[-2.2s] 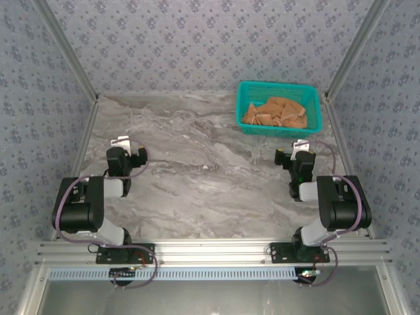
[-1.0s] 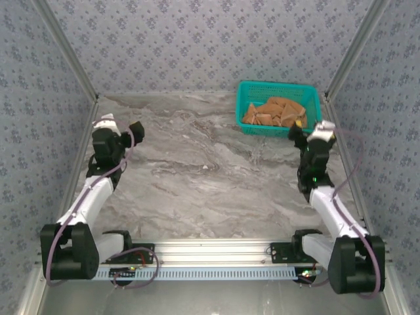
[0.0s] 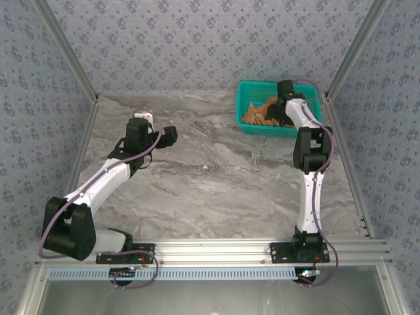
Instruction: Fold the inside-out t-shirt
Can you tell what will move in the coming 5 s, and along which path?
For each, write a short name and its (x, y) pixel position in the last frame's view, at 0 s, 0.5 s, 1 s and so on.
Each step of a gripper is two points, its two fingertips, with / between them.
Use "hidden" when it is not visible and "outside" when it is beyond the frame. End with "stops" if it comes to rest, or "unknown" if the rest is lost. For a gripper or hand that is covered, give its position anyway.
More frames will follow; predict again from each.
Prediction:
orange t-shirt: (277, 114) (275, 102) (230, 108) (192, 127) (178, 143) (178, 143) (178, 143) (178, 143) (181, 143) (194, 145) (214, 161)
teal plastic basket: (278, 108) (278, 108) (278, 108) (278, 108) (278, 108) (295, 103) (301, 101) stops
robot's left gripper: (151, 133)/(172, 130) (148, 138)/(169, 134) (126, 142)/(149, 134) (115, 148)/(137, 137) (123, 149)/(145, 140) (124, 149)/(146, 140) (136, 158)/(157, 151) (159, 173)/(178, 170) (175, 176)/(183, 177) (222, 170)/(222, 170) (231, 178)/(241, 187)
robot's right gripper: (272, 118)/(287, 121) (275, 110)/(276, 111) (238, 69)/(239, 69) (210, 119)/(230, 114) (232, 117)/(246, 113) (250, 115)/(256, 113) (257, 116)/(272, 109) (214, 152)/(225, 146) (218, 149)/(220, 148) (253, 116)/(253, 116) (256, 125)/(267, 124)

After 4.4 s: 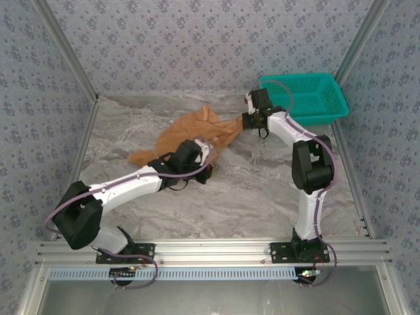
orange t-shirt: (190, 142) (210, 157) (230, 173) (241, 178) (232, 162) (226, 158) (226, 159) (226, 159) (227, 155) (223, 136) (219, 132)
robot's left gripper: (211, 170)/(211, 170) (233, 179)/(241, 186) (228, 203)/(236, 218) (224, 215)/(225, 217) (176, 162)/(177, 163) (164, 166)/(178, 169) (180, 189)/(193, 193) (188, 191)/(192, 192) (192, 171)/(192, 171) (161, 111)/(161, 111) (146, 78)/(146, 78)
robot's right gripper: (248, 122)/(248, 122) (255, 122)/(265, 121) (267, 160)/(282, 162) (272, 168)/(274, 169) (276, 154)/(277, 155) (267, 163)/(278, 167) (245, 168)/(255, 167) (249, 169)/(251, 169) (262, 150)/(262, 149) (283, 97)/(284, 97) (312, 73)/(313, 73)

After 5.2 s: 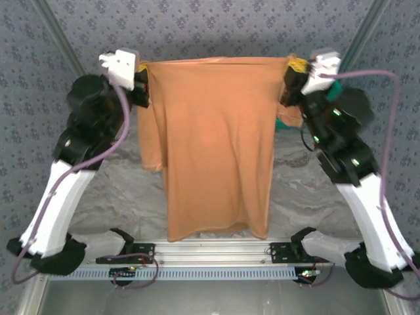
orange t-shirt: (215, 138) (204, 161) (202, 153) (203, 153) (207, 153) stops
robot's left gripper: (142, 66)/(142, 66) (152, 91)/(165, 92) (164, 134)/(177, 133) (192, 181)/(204, 185) (213, 186)/(221, 197) (218, 186)/(224, 197) (219, 189)/(220, 189) (218, 171)/(218, 171) (218, 159)/(218, 159) (219, 145)/(219, 145) (229, 144)/(229, 144)
robot's right gripper: (290, 61)/(291, 61) (249, 93)/(258, 91) (233, 140)/(245, 137) (242, 174)/(249, 173) (261, 163)/(269, 163) (265, 159)/(273, 160) (264, 161)/(273, 162) (241, 171)/(252, 168) (212, 189)/(217, 185) (211, 165)/(216, 162) (241, 157)/(245, 156)

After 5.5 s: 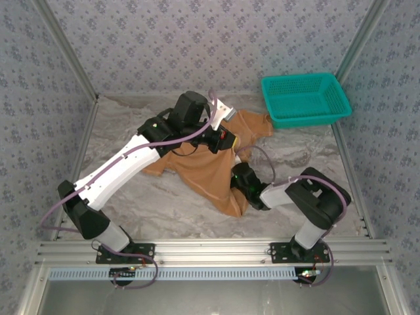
orange t-shirt: (210, 155) (207, 151) (206, 151) (208, 152) (211, 150) (215, 148) (219, 146) (219, 145) (219, 145) (219, 144) (218, 141)
robot's left gripper: (237, 140)/(237, 140) (243, 128)/(243, 128) (239, 125)/(239, 125) (242, 137)/(242, 137) (241, 147)/(241, 147) (255, 137)/(255, 137) (253, 136)/(253, 136) (246, 131)/(246, 131) (247, 132)/(247, 132) (235, 123)/(235, 123) (191, 101)/(191, 101)
robot's right gripper: (225, 168)/(230, 165) (205, 160)/(212, 155) (202, 162)/(211, 156) (200, 159)/(209, 154) (209, 157)/(218, 153) (205, 151)/(217, 147) (205, 148)/(221, 144) (206, 147)/(223, 143) (205, 148)/(223, 143) (210, 147)/(217, 145) (215, 154)/(216, 153)

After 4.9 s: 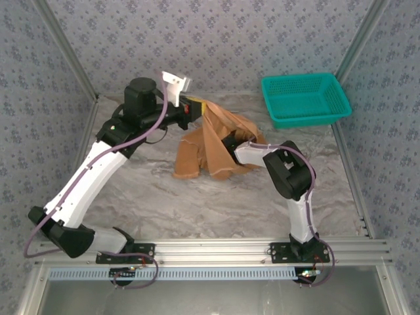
orange t-shirt: (219, 143) (214, 138) (211, 139) (203, 138) (190, 138) (194, 148) (202, 150) (214, 148) (222, 157) (218, 157) (216, 163)
robot's left gripper: (204, 104)/(204, 104) (156, 103)/(156, 103) (148, 106)/(148, 106) (143, 98)/(143, 98) (133, 92)/(133, 92) (145, 116)/(145, 116) (174, 142)/(174, 142) (163, 144)/(175, 141) (201, 141)/(210, 146) (187, 130)/(188, 130) (171, 145)/(183, 143)
robot's right gripper: (214, 151)/(215, 151) (218, 149)/(218, 149) (215, 157)/(215, 156) (207, 163)/(207, 163) (206, 170)/(206, 169) (199, 153)/(200, 153) (197, 124)/(198, 123) (211, 119)/(211, 119) (214, 129)/(214, 128) (223, 130)/(223, 129) (221, 125)/(221, 125)

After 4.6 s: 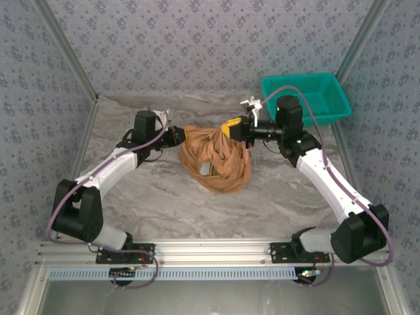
orange t-shirt: (217, 157) (216, 164) (217, 163) (219, 148) (217, 146) (213, 148) (202, 155) (192, 160) (195, 158) (210, 145) (245, 120)
robot's left gripper: (185, 134)/(186, 134) (175, 142)/(187, 142) (208, 140)/(212, 142) (182, 119)/(182, 119) (151, 116)/(151, 116) (168, 107)/(168, 107) (173, 106)/(173, 106) (173, 107)/(173, 107) (172, 107)/(172, 107) (169, 104)/(169, 104) (221, 71)/(221, 71)
robot's right gripper: (223, 128)/(223, 128) (221, 122)/(221, 121) (220, 118)/(220, 118) (249, 106)/(249, 106) (258, 109)/(258, 109) (248, 118)/(248, 118) (231, 140)/(240, 135) (204, 162)/(211, 151) (206, 147)/(206, 147) (243, 101)/(243, 100) (323, 61)/(323, 61)

